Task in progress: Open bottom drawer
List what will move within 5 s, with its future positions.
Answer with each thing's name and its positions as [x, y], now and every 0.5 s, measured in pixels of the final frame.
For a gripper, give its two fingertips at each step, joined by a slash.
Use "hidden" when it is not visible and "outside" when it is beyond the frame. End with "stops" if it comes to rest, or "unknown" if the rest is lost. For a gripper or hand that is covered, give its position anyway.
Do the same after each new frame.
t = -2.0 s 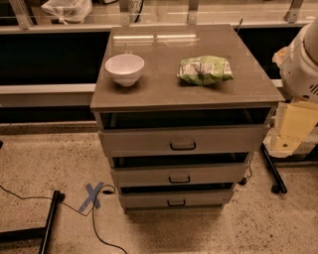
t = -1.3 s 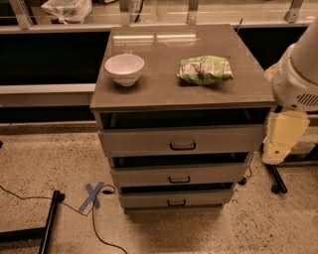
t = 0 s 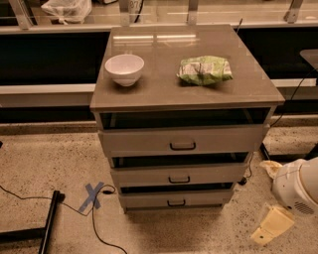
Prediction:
robot gripper with yellow fingers: [261, 164]/[255, 240] [258, 158]/[253, 225] [255, 160]/[252, 223] [251, 167]/[253, 228] [239, 174]/[245, 235] [228, 181]/[235, 242] [228, 180]/[235, 240] [225, 180]/[231, 235] [222, 181]/[228, 230] [225, 187]/[232, 234] [226, 191]/[232, 236]

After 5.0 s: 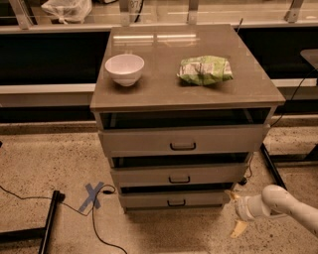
grey bottom drawer with black handle: [176, 197] [176, 197] [176, 197] [176, 197] [176, 197] [176, 197] [176, 197] [176, 199] [176, 200] [177, 204] [177, 207]
robot gripper with yellow fingers: [226, 191]/[232, 236] [222, 192]/[229, 237] [216, 190]/[224, 232] [210, 185]/[217, 225] [209, 184]/[214, 220] [209, 185]/[213, 218] [210, 187]/[216, 222] [209, 190]/[216, 227] [209, 193]/[218, 230] [213, 202]/[225, 238] [215, 203]/[229, 243]

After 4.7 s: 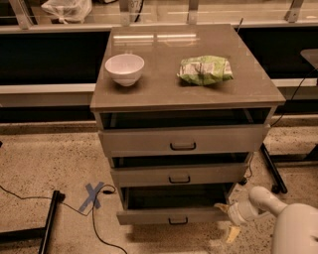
robot gripper with yellow fingers: [215, 205]/[228, 242] [216, 202]/[230, 243] [216, 203]/[227, 236] [216, 206]/[222, 224] [217, 209]/[218, 212] [215, 205]/[216, 208] [213, 205]/[214, 208] [211, 204]/[212, 208] [209, 203]/[210, 207] stops

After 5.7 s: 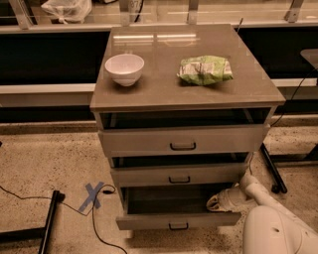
grey bottom drawer with black handle: [177, 208] [178, 212] [179, 215] [179, 217] [179, 217] [179, 217] [179, 217] [179, 217] [179, 217] [179, 218] [179, 221]
robot gripper with yellow fingers: [207, 204]/[208, 208] [207, 211]/[209, 215] [211, 218]/[213, 222] [212, 222]/[213, 226] [206, 220]/[208, 225] [199, 221]/[201, 225] [194, 222]/[196, 226] [191, 222]/[192, 226] [189, 222]/[190, 227] [192, 226]/[193, 230] [196, 232]/[198, 236]

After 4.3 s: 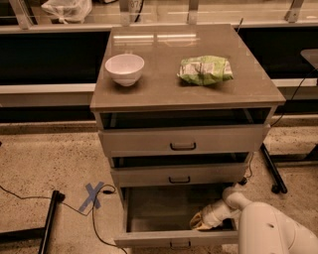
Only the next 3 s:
grey bottom drawer with black handle: [179, 217] [179, 220] [180, 223] stops
robot gripper with yellow fingers: [190, 224]/[192, 228] [195, 230]/[196, 234] [198, 235]/[200, 239] [200, 236]/[202, 240] [201, 232]/[203, 236] [205, 228]/[206, 233] [209, 225]/[210, 229]

